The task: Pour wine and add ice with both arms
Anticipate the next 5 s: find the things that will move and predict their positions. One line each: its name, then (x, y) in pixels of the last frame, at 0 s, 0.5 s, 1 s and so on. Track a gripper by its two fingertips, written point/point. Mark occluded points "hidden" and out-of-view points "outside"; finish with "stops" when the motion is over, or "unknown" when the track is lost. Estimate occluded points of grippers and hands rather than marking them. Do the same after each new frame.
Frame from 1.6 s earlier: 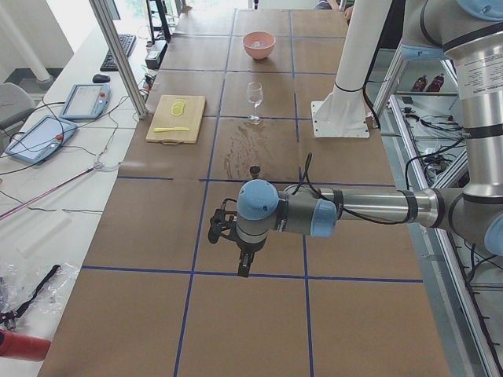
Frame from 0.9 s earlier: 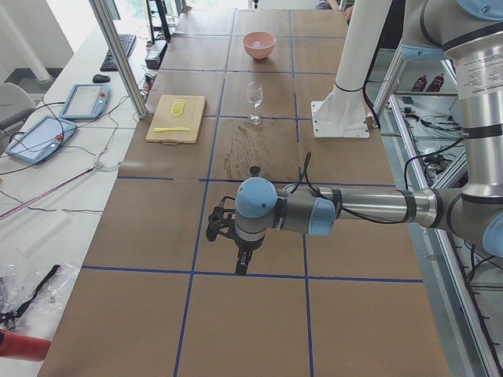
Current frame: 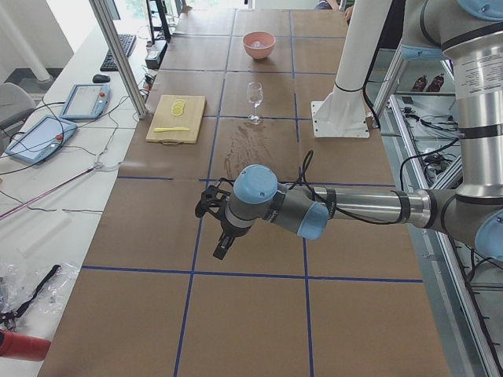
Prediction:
robot's left gripper: (220, 253)/(233, 228) (200, 240)/(219, 219) (194, 224)/(214, 204) (200, 194)/(219, 176) (210, 167)/(224, 150) (223, 163)/(233, 146) (239, 165)/(246, 149) (248, 174)/(253, 157) (250, 176)/(254, 159) (251, 181)/(254, 165) (252, 186)/(255, 170)

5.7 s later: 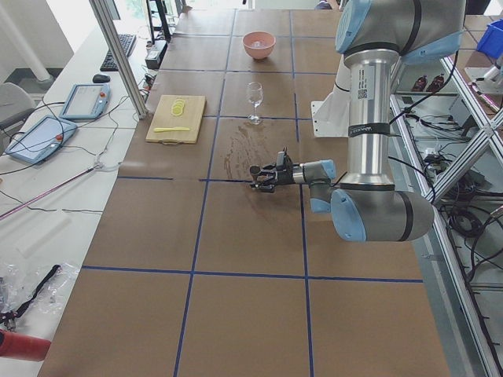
steel jigger: (255, 177) (254, 177) (254, 177) (254, 177) (254, 172) (254, 156) (255, 132) (253, 111) (251, 101) (249, 91) (248, 90)
robot's left gripper: (251, 186)/(253, 175) (251, 184)/(253, 176) (251, 183)/(252, 176) (251, 182)/(251, 178) (251, 178)/(251, 174) (251, 161)/(252, 157) (251, 136)/(252, 133) (249, 113)/(251, 110) (248, 95)/(250, 94) (245, 92)/(247, 92) (244, 94)/(246, 94)

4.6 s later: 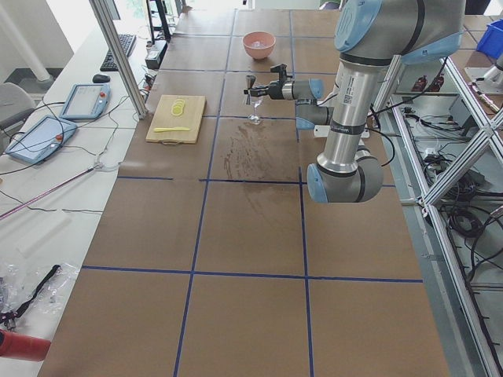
robot's left gripper: (245, 93)/(247, 92) (244, 94)/(246, 94) (242, 94)/(244, 95) (241, 94)/(243, 95) (241, 91)/(243, 94) (241, 89)/(242, 92) (241, 86)/(242, 89) (241, 83)/(242, 87) (241, 77)/(242, 81) (241, 75)/(242, 78) (245, 89)/(247, 90)

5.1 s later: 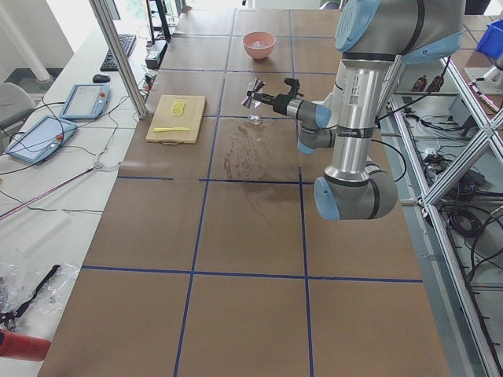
steel jigger: (253, 93) (259, 108) (261, 130) (261, 144) (260, 155) (259, 166) (258, 170) (258, 172) (257, 175) stops
robot's left gripper: (248, 94)/(250, 94) (256, 110)/(259, 108) (256, 133)/(259, 130) (256, 152)/(259, 150) (255, 163)/(258, 159) (255, 169)/(257, 166) (255, 172)/(257, 169) (255, 176)/(257, 172) stops

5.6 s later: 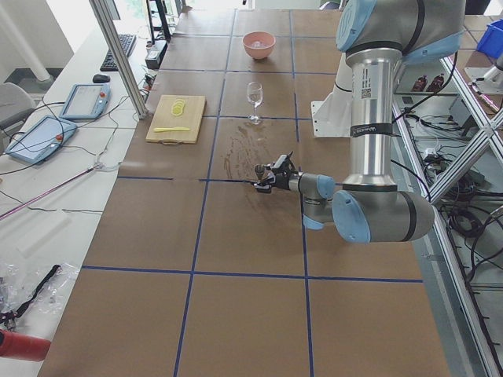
robot's left gripper: (251, 182)/(262, 168) (246, 175)/(256, 161) (240, 172)/(250, 157) (218, 177)/(231, 164) (188, 196)/(204, 181) (170, 235)/(186, 217) (186, 278)/(198, 254) (222, 282)/(226, 254) (228, 277)/(232, 248) (225, 273)/(230, 244) (224, 272)/(229, 243)
robot's right gripper: (245, 6)/outside (245, 6)/outside (245, 6)/outside (244, 6)/outside (244, 6)/outside (244, 6)/outside (245, 6)/outside (245, 7)/outside (243, 13)/(242, 6) (248, 30)/(246, 24) (257, 41)/(254, 34)

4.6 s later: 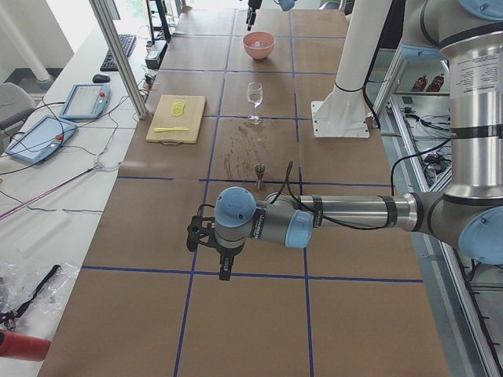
clear ice cube: (258, 44) (258, 44) (258, 44) (258, 44) (257, 43) (254, 38) (250, 37) (251, 50) (251, 63) (253, 74) (256, 85)
robot's right gripper: (249, 32)/(248, 26) (258, 43)/(254, 35) (261, 46)/(254, 38) (261, 47)/(254, 41) (259, 47)/(257, 45) (257, 41)/(255, 40) (247, 35)/(245, 34) (243, 45)/(242, 44) (251, 62)/(250, 60) (253, 80)/(252, 77) (256, 84)/(256, 82)

